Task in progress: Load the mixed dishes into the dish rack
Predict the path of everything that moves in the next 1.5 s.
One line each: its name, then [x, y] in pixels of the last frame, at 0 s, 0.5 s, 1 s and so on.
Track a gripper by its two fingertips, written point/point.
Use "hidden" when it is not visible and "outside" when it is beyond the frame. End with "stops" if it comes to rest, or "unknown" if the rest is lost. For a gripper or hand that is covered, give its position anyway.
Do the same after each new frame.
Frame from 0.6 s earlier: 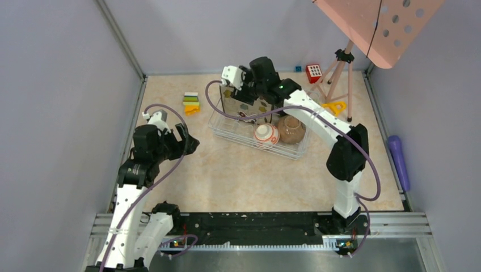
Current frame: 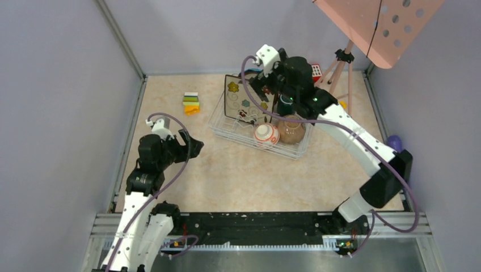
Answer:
robot's left gripper: [186, 147]/[202, 143] [178, 146]/[193, 138] [164, 141]/[183, 134] [163, 134]/[181, 130]
robot's right gripper: [254, 83]/[272, 64] [319, 118]/[343, 119] [326, 133]/[349, 137] [322, 132]/[343, 134]

